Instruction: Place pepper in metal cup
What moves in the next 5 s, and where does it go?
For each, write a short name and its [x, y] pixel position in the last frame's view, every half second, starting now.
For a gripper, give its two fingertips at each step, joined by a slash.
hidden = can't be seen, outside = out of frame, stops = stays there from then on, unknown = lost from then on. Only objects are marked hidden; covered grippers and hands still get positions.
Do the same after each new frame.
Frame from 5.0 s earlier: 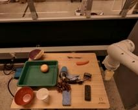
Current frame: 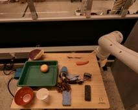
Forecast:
robot's right gripper: [102, 67]/[92, 54] [101, 66]/[91, 53] [100, 65]/[91, 53] [99, 64]/[89, 52] [98, 63]/[88, 52] [97, 63]/[87, 53] [95, 64]/[85, 53] [93, 64]/[84, 54] [92, 65]/[83, 55] [91, 65]/[82, 55] [88, 65]/[79, 56]

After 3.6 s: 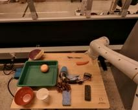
red pepper: [83, 63] [83, 63] [83, 63] [83, 63] [83, 63] [82, 63] [82, 64] [81, 65] [81, 65] [80, 66] [80, 66]
robot's right gripper: [93, 64]/[84, 54] [92, 65]/[83, 56] [90, 64]/[81, 55] [87, 66]/[78, 57] [86, 67]/[78, 58] [86, 68]/[80, 59] [86, 67]/[82, 62] [84, 64]/[83, 64] [85, 63]/[84, 63] [85, 64]/[85, 63] [85, 65]/[85, 64]

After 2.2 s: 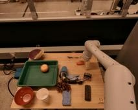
red pepper: [83, 63] [82, 64] [82, 64] [81, 65] [81, 65] [80, 66] [80, 67] [79, 67] [79, 68] [77, 69] [74, 71]
robot's right gripper: [86, 68]/[78, 59] [87, 68]/[81, 60] [85, 66]/[83, 63] [85, 64]/[84, 63] [85, 64]/[85, 63] [85, 64]/[85, 63] [85, 65]/[84, 64] [84, 66]/[83, 65] [83, 67]/[82, 66] [80, 68]/[80, 68] [76, 70]/[75, 69]

